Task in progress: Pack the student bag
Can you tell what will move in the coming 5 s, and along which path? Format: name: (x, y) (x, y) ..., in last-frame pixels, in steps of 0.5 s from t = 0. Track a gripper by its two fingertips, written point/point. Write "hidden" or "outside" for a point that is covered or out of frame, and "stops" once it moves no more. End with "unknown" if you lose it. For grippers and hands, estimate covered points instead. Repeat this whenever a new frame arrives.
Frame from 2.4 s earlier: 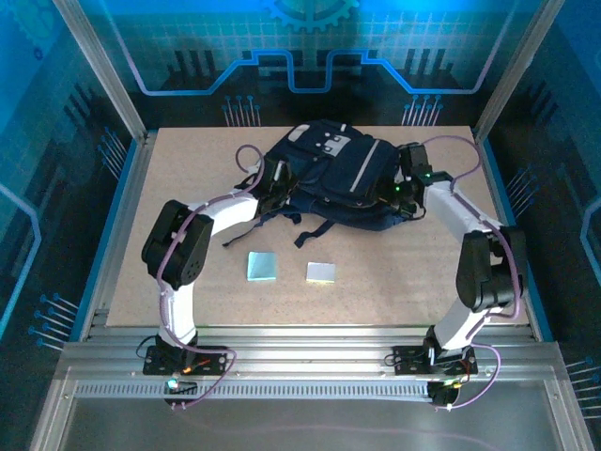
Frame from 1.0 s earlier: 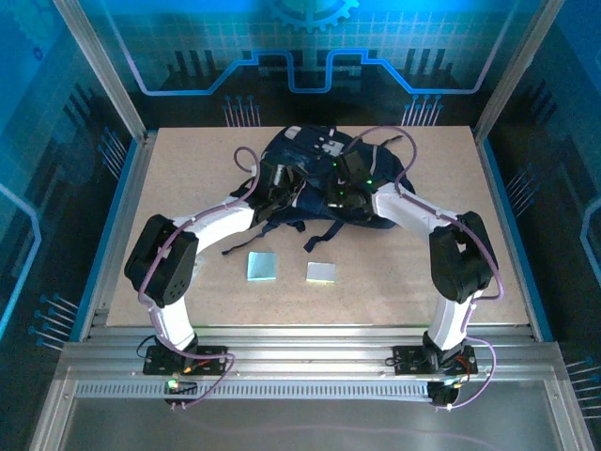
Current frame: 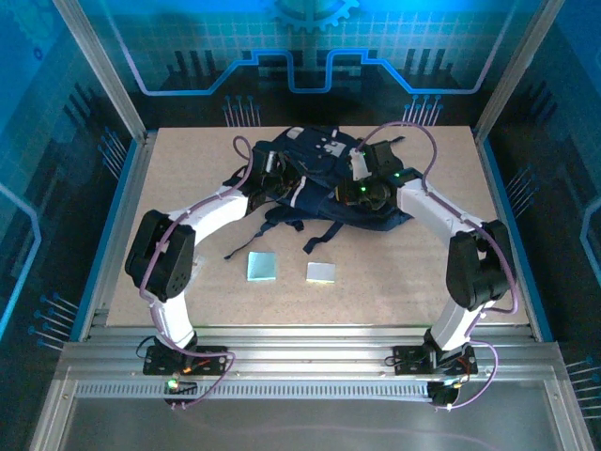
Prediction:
robot's left gripper: (301, 169)/(301, 169) (302, 169)/(302, 169) (302, 169)/(302, 168) (300, 168)/(300, 167) (300, 168)/(300, 167) (300, 167)/(301, 167) (300, 167)/(301, 167) (299, 169)/(299, 169) (297, 168)/(297, 168) (294, 168)/(294, 167) (289, 166)/(290, 165)
robot's right gripper: (341, 195)/(342, 195) (335, 193)/(344, 193) (335, 196)/(342, 197) (328, 193)/(336, 197) (342, 199)/(343, 199) (312, 199)/(314, 199) (332, 185)/(344, 191) (319, 192)/(331, 200) (327, 192)/(328, 192) (336, 196)/(337, 196) (342, 205)/(348, 207)

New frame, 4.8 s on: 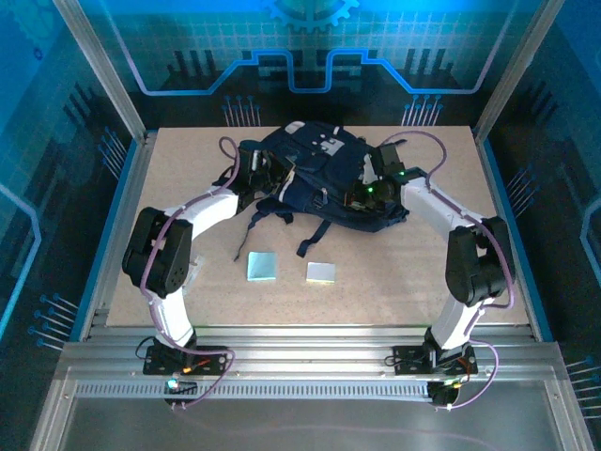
navy blue backpack: (331, 175) (330, 175) (325, 172) (325, 172) (322, 170) (306, 173) (294, 176) (292, 176) (294, 175) (300, 177) (312, 180)
robot's left gripper: (290, 165)/(291, 165) (290, 165)/(290, 165) (291, 165)/(291, 165) (286, 164)/(286, 164) (282, 160)/(283, 159) (271, 153)/(287, 132) (238, 160)/(255, 138) (258, 200)/(273, 178) (271, 190)/(272, 189) (275, 190)/(277, 188) (281, 175)/(288, 170)
robot's right gripper: (348, 203)/(348, 203) (320, 201)/(330, 205) (324, 195)/(329, 197) (329, 195)/(329, 195) (374, 205)/(374, 205) (341, 208)/(342, 208) (276, 201)/(277, 202) (278, 206)/(278, 207) (303, 216)/(303, 216) (360, 201)/(360, 201) (361, 212)/(361, 212)

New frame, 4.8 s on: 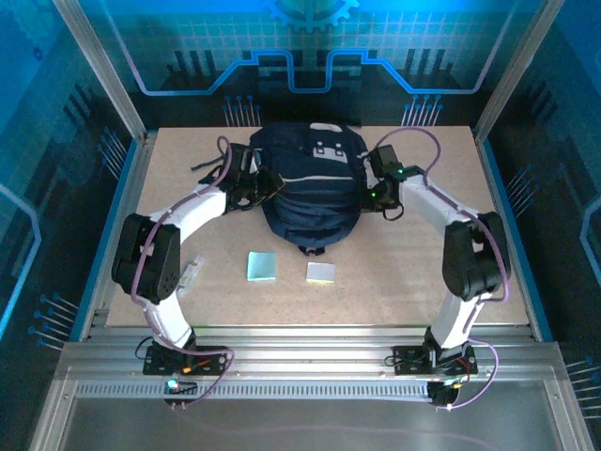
navy blue backpack: (309, 181) (316, 179) (311, 178) (305, 178) (303, 178) (303, 178) (305, 178) (313, 178) (328, 181) (344, 183) (338, 183)
robot's left gripper: (278, 185)/(280, 184) (265, 162)/(285, 146) (256, 193)/(273, 175) (265, 203)/(278, 190) (270, 200)/(274, 196) (271, 197)/(272, 196) (274, 193)/(274, 192) (276, 190)/(277, 190) (272, 192)/(272, 191) (260, 181)/(261, 181) (267, 195)/(280, 184)
robot's right gripper: (365, 206)/(366, 206) (334, 217)/(335, 217) (299, 207)/(299, 207) (305, 222)/(307, 221) (293, 224)/(305, 222) (301, 227)/(302, 226) (332, 213)/(333, 213) (358, 193)/(359, 193) (366, 190)/(366, 190) (394, 181)/(402, 185) (375, 203)/(392, 214)

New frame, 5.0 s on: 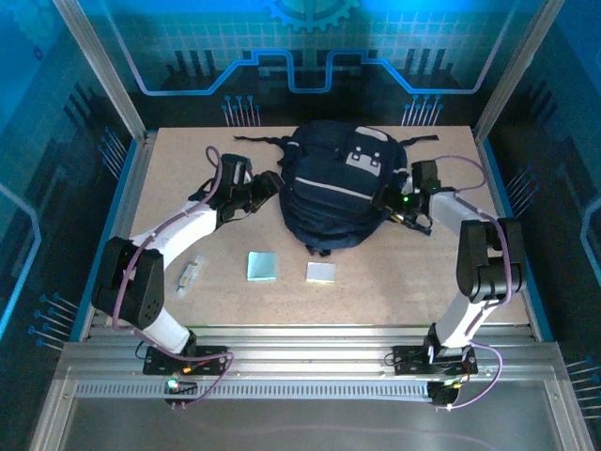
navy blue backpack: (338, 183) (317, 181) stops
robot's left gripper: (267, 196)/(280, 184) (269, 202)/(281, 193) (275, 212)/(277, 211) (277, 214)/(278, 214) (279, 214)/(280, 213) (282, 206)/(293, 203) (296, 204)/(312, 209) (306, 214)/(321, 221) (314, 220)/(323, 224) (319, 224)/(319, 224) (289, 213)/(289, 213)
robot's right gripper: (374, 203)/(391, 215) (338, 208)/(355, 215) (329, 192)/(349, 195) (324, 196)/(344, 200) (312, 215)/(330, 217) (343, 193)/(351, 196) (337, 199)/(338, 199) (337, 197)/(337, 197) (338, 195)/(339, 195) (341, 194)/(342, 194) (344, 192)/(344, 193)

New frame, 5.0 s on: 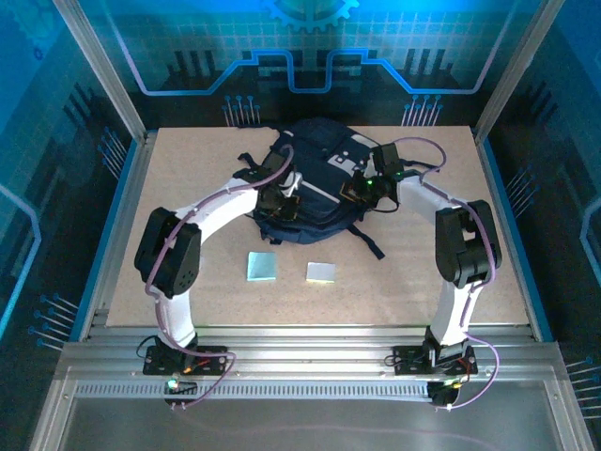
navy blue backpack: (316, 180) (329, 190) (340, 199) (339, 197) (338, 195) (338, 194) (339, 191) (341, 189) (342, 188) (341, 184) (340, 181)
pale yellow sticky note pad: (321, 272) (321, 272) (330, 285) stops
robot's left gripper: (290, 214)/(290, 214) (316, 216)/(316, 216) (344, 216)/(344, 216) (341, 223)/(342, 223) (318, 221)/(319, 221) (286, 205)/(286, 205) (281, 193)/(281, 193) (268, 167)/(274, 167) (293, 205)/(311, 212) (297, 204)/(311, 214) (305, 208)/(305, 208)
robot's right gripper: (344, 193)/(344, 193) (352, 177)/(371, 188) (369, 201)/(385, 216) (367, 217)/(371, 222) (372, 212)/(373, 213) (374, 209)/(375, 209) (377, 197)/(377, 197) (382, 193)/(386, 197) (377, 196)/(391, 213) (377, 203)/(385, 212) (378, 194)/(387, 202)

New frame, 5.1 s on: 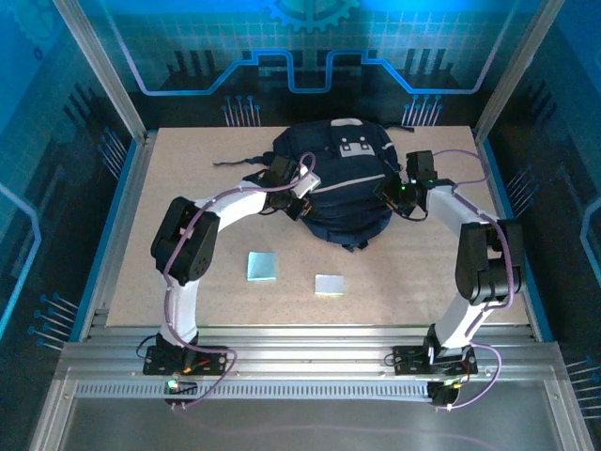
pale yellow sticky note pad: (330, 285) (330, 285) (330, 285) (330, 285) (330, 285) (330, 285) (330, 285) (333, 282) (332, 282) (334, 276) (376, 226)
robot's left gripper: (305, 208)/(306, 208) (336, 217)/(336, 218) (330, 220)/(330, 220) (312, 201)/(317, 204) (264, 192)/(295, 195) (247, 198)/(277, 195) (244, 196)/(274, 193) (244, 197)/(274, 193) (246, 198)/(276, 194) (249, 193)/(279, 190) (288, 188)/(315, 193)
robot's right gripper: (378, 193)/(387, 202) (374, 189)/(388, 206) (371, 209)/(372, 209) (365, 193)/(368, 195) (345, 220)/(376, 229) (312, 296)/(346, 290) (312, 290)/(345, 289) (317, 285)/(351, 283) (319, 281)/(346, 279) (324, 275)/(343, 274) (369, 219)/(387, 226)

